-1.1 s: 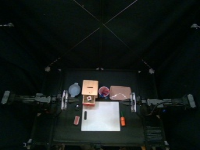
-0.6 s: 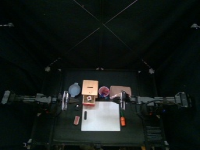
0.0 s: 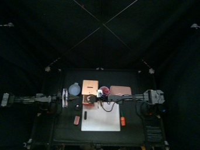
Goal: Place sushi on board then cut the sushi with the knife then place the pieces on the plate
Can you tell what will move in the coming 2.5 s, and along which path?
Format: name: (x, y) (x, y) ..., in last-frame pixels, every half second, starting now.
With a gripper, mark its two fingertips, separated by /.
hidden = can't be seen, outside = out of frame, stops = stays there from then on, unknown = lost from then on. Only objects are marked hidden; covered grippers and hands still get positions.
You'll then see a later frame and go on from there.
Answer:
left gripper: (79, 97)/(79, 98) (78, 92)/(78, 93) (77, 89)/(77, 90) stops
right gripper: (92, 97)/(92, 102) (87, 96)/(88, 101) (88, 96)/(89, 101) (88, 96)/(89, 101) (88, 97)/(90, 101) (90, 94)/(91, 98)

